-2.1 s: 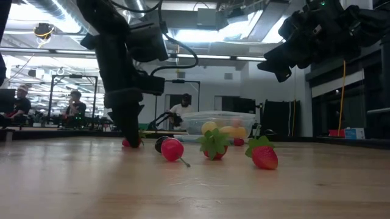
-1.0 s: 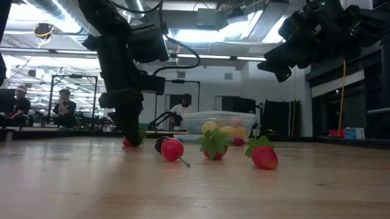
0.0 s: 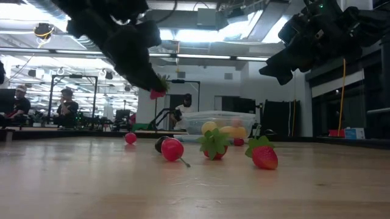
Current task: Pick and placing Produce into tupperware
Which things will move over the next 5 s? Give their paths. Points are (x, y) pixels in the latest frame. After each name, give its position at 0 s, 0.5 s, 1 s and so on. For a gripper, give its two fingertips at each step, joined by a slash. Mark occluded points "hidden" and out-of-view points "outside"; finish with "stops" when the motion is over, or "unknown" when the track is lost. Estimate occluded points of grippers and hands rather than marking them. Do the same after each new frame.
red strawberry with green leaves: (158, 89) (161, 65) (155, 52) (156, 51) (174, 59) (190, 75) (205, 97) (209, 110) (205, 118) (202, 126) (200, 128)
robot's left gripper: (164, 94)/(163, 91) (170, 66)/(168, 61) (164, 51)/(161, 45) (164, 50)/(165, 45) (171, 53)/(172, 48) (211, 78)/(213, 75) (218, 92)/(219, 89) (217, 109)/(218, 107) (210, 112)/(211, 111) (210, 123)/(211, 122) (210, 122)/(212, 121)

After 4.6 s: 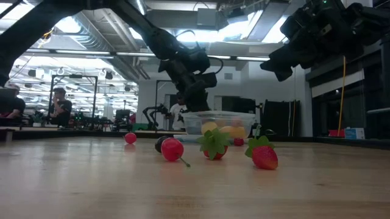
robot's left gripper: (210, 123)/(211, 121) (210, 122)/(212, 120) (209, 83)/(211, 78) (206, 54)/(205, 44) (176, 49)/(176, 38) (168, 54)/(166, 45) (167, 54)/(166, 44) (167, 55)/(166, 45) stops
robot's right gripper: (269, 62)/(261, 71) (269, 62)/(261, 71) (270, 63)/(261, 72) (272, 65)/(263, 73) (270, 66)/(262, 74) (269, 110)/(265, 114) (259, 131)/(258, 130) (250, 137)/(250, 136) (254, 141)/(254, 140) (254, 151)/(254, 150) (252, 152)/(252, 151)

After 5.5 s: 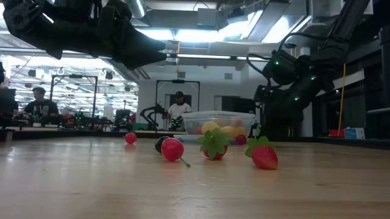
dark red cherry: (241, 140) (240, 123) (239, 95) (254, 65) (271, 39) (273, 38) (264, 49) (253, 62) (236, 80) (220, 93) (213, 107)
robot's right gripper: (255, 150)/(255, 150) (254, 136)/(254, 136) (250, 111)/(250, 111) (260, 74)/(260, 74) (276, 60)/(276, 60) (276, 60)/(276, 60) (269, 72)/(269, 72) (259, 79)/(259, 79) (247, 88)/(247, 88) (231, 102)/(231, 102) (222, 110)/(222, 110)

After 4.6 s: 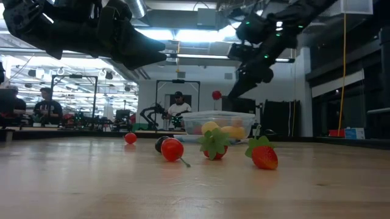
dark red cherry: (216, 95) (212, 110) (217, 116) (219, 119) (219, 119) (222, 123) (225, 127) stops
robot's left gripper: (167, 57)/(165, 48) (167, 57)/(165, 48) (167, 57)/(165, 48) (167, 57)/(165, 48) (167, 57)/(165, 48) (167, 57)/(165, 48) (167, 57)/(165, 49) (167, 57)/(165, 49) (167, 56)/(165, 47) (167, 56)/(166, 46) (165, 74)/(162, 72)
robot's right gripper: (228, 102)/(228, 102) (223, 112)/(223, 112) (228, 119)/(228, 119) (229, 119)/(229, 119) (230, 119)/(229, 119) (230, 118)/(228, 118) (219, 100)/(217, 100) (230, 79)/(230, 79) (241, 55)/(241, 56) (262, 56)/(262, 56) (277, 57)/(277, 57)

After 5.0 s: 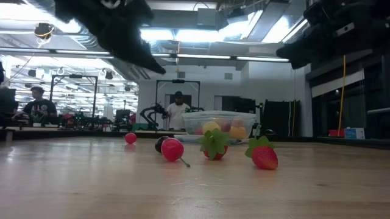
robot's left gripper: (165, 74)/(162, 72) (154, 85)/(143, 88) (144, 111)/(130, 117) (139, 115)/(131, 118) (139, 118)/(132, 119) (136, 126)/(128, 128) (138, 130)/(130, 132) (135, 139)/(128, 141) (133, 143)/(127, 145) (129, 144)/(126, 145) (129, 143)/(126, 143)

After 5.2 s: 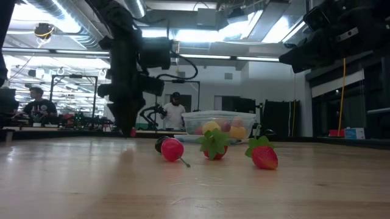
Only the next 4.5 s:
bright red cherry: (130, 132) (142, 89) (152, 61) (159, 61) (159, 62) (153, 64) (153, 67) (157, 64) (168, 74) (185, 86)
robot's left gripper: (131, 137)/(128, 137) (142, 99)/(140, 98) (158, 52)/(156, 49) (166, 65)/(164, 63) (165, 59)/(163, 55) (159, 65)/(157, 62) (159, 71)/(160, 69) (160, 61)/(158, 58) (170, 75)/(168, 72) (191, 87)/(189, 85)

